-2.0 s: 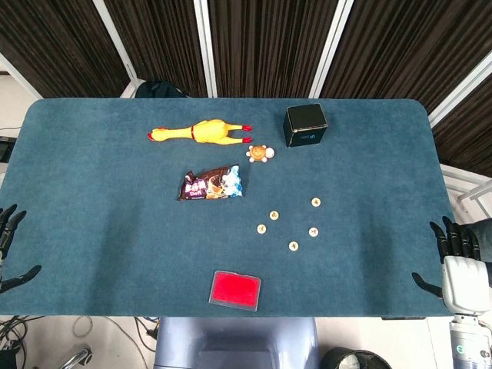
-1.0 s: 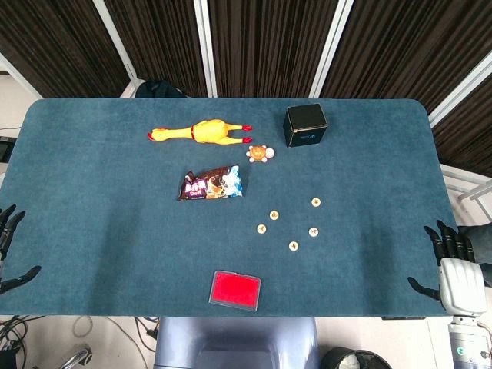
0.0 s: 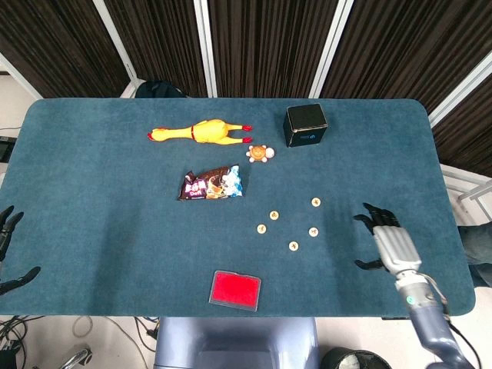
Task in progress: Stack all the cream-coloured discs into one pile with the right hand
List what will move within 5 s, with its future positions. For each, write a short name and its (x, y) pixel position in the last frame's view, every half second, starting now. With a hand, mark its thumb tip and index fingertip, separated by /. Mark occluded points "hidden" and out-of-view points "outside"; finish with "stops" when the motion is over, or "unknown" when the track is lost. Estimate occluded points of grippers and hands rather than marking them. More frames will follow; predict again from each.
cream-coloured disc: (316, 202) (316, 202) (316, 202) (316, 202) (316, 202) (314, 200) (313, 201) (308, 200) (315, 214) (323, 229) (318, 230)
left robot hand: (39, 268)/(22, 213) (37, 267)/(18, 211) (35, 265)/(16, 211) stops
right robot hand: (356, 262)/(354, 218) (334, 229)/(333, 195) (324, 214)/(325, 193) (317, 208)/(320, 191) (317, 208)/(318, 196) (314, 205)/(316, 194) (314, 205)/(315, 195) (309, 205)/(310, 195) (316, 220)/(316, 208) (324, 235)/(323, 223) (319, 236)/(319, 225)

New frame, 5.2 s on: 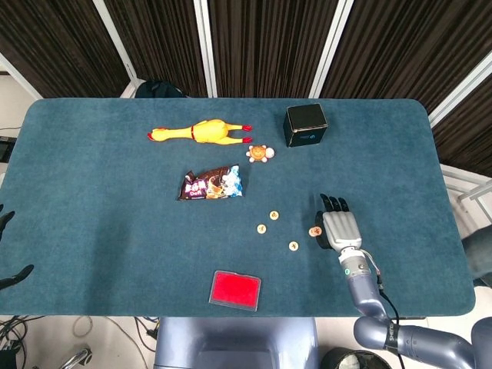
right robot hand: (317, 237)/(317, 225) (316, 236)/(316, 224) (315, 237)/(315, 225) (315, 237)/(315, 225) (315, 237)/(314, 225) (315, 236)/(315, 224) (316, 237)/(315, 224) (316, 237)/(315, 223) (308, 242)/(307, 226) (296, 251)/(293, 232) (294, 252)/(291, 234)

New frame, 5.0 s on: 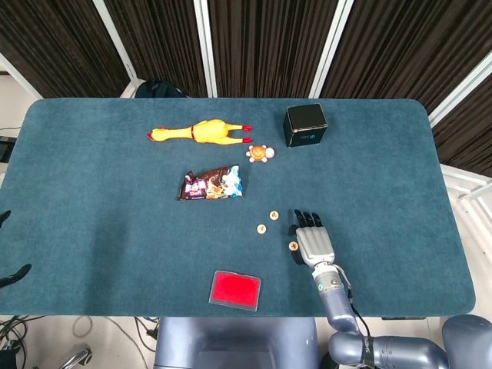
cream-coloured disc: (294, 246) (294, 246) (294, 242) (303, 232) (314, 226) (314, 229) (314, 230) (314, 231) (314, 230) (314, 230) hidden
right robot hand: (294, 252)/(291, 234) (295, 251)/(294, 238) (295, 248)/(295, 237) (304, 239)/(304, 227) (316, 232)/(316, 220) (315, 235)/(315, 224) (314, 236)/(315, 225) (315, 236)/(315, 225) (315, 236)/(315, 225) (314, 236)/(314, 224) (305, 232)/(305, 216)

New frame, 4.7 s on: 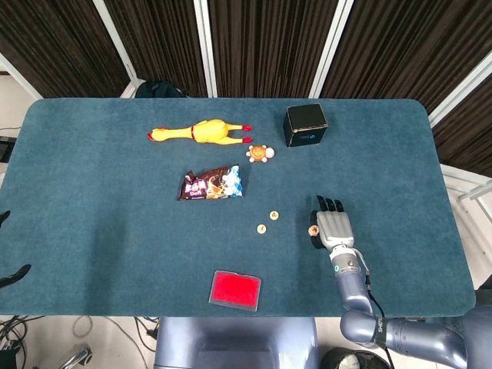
cream-coloured disc: (274, 215) (274, 215) (274, 215) (274, 215) (274, 215) (273, 215) (272, 213) (283, 215) (304, 225) (314, 228) (319, 230)
right robot hand: (313, 237)/(313, 223) (301, 228)/(299, 211) (286, 224)/(284, 206) (280, 223)/(279, 206) (277, 222)/(276, 208) (275, 221)/(275, 209) (274, 218)/(275, 207) (285, 221)/(285, 210) (306, 231)/(306, 219) (315, 234)/(316, 222) (320, 235)/(321, 223)

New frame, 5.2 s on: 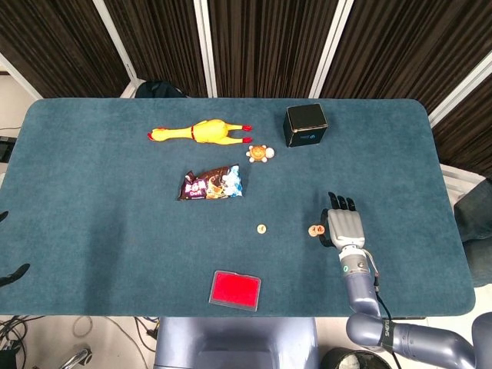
right robot hand: (321, 235)/(322, 224) (319, 234)/(321, 223) (317, 234)/(317, 223) (317, 234)/(317, 223) (317, 234)/(318, 222) (310, 232)/(310, 215) (298, 228)/(296, 204) (266, 235)/(264, 209) (264, 235)/(263, 215) (264, 238)/(264, 222) (263, 235)/(263, 223)

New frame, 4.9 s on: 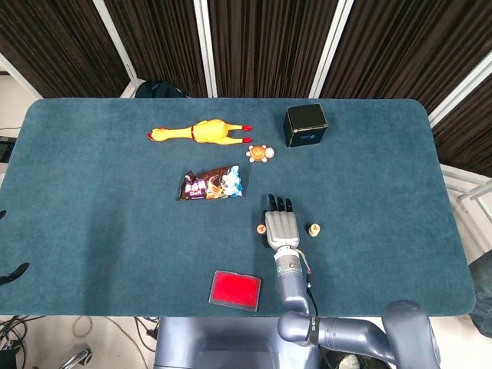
cream-coloured disc: (261, 229) (261, 229) (266, 228) (291, 221) (313, 225) stops
right robot hand: (264, 235)/(264, 223) (262, 234)/(262, 224) (267, 233)/(267, 222) (292, 227)/(293, 215) (314, 231)/(315, 219) (320, 233)/(320, 221) (319, 234)/(319, 222) (317, 234)/(318, 222) (317, 233)/(318, 220) (320, 233)/(321, 216) (331, 235)/(330, 203)

